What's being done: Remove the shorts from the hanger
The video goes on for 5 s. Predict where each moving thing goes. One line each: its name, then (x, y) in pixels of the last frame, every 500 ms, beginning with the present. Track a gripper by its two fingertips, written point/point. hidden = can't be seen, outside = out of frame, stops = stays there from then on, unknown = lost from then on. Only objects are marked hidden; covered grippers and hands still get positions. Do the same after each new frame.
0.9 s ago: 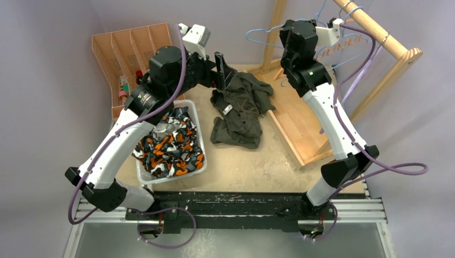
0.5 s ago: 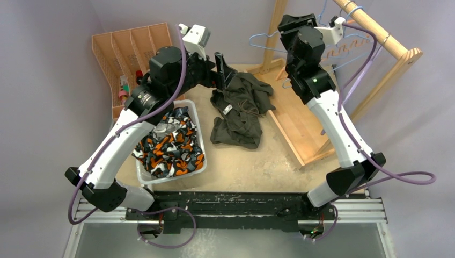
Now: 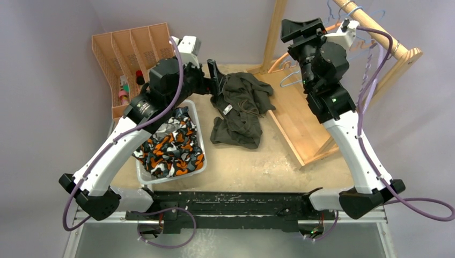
dark olive shorts: (241, 109) (241, 109) (241, 109) (241, 109) (241, 109) (241, 109) (241, 109) (235, 115) (225, 125) (228, 130) (228, 117)
light blue wire hanger: (333, 34) (324, 40) (322, 41) (317, 39) (318, 40) stops
lilac plastic hanger: (368, 81) (361, 87) (361, 85) (361, 83) (363, 82) (364, 81) (363, 82) (361, 84) (359, 87) (358, 89) (361, 90)
robot's left gripper: (205, 73)/(226, 77) (179, 87)/(201, 84) (147, 110)/(168, 99) (127, 126)/(147, 111) (122, 127)/(142, 112) (125, 126)/(146, 112) (129, 124)/(150, 110) stops
robot's right gripper: (285, 21)/(294, 33) (252, 47)/(266, 46) (217, 76)/(233, 67) (212, 93)/(229, 84) (212, 112)/(229, 103) (222, 117)/(239, 109) (230, 117)/(242, 112) (227, 118)/(228, 118) (224, 121)/(226, 120) (222, 140)/(239, 133) (229, 136)/(232, 135)

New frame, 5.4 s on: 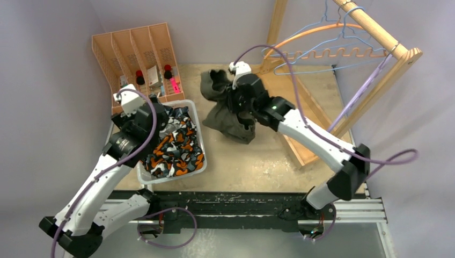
dark olive shorts: (228, 106) (202, 79) (170, 123) (170, 132) (172, 136) (174, 139) (176, 141) (174, 141) stops
robot's left gripper: (133, 121)/(155, 109) (107, 119)/(126, 101) (79, 134)/(95, 109) (106, 129)/(123, 110) (134, 120)/(146, 111) (151, 137)/(156, 133) (152, 139)/(156, 135) (153, 139)/(158, 135) (139, 130)/(153, 120) (106, 110)/(123, 94) (101, 109)/(120, 93)
robot's right gripper: (226, 102)/(230, 101) (203, 76)/(206, 74) (171, 118)/(174, 116) (172, 138)/(175, 136) (168, 147)/(173, 142) (167, 153)/(176, 146) (186, 136)/(197, 128) (179, 149)/(182, 146) (177, 136)/(187, 127) (200, 109)/(219, 99) (211, 105)/(234, 95)

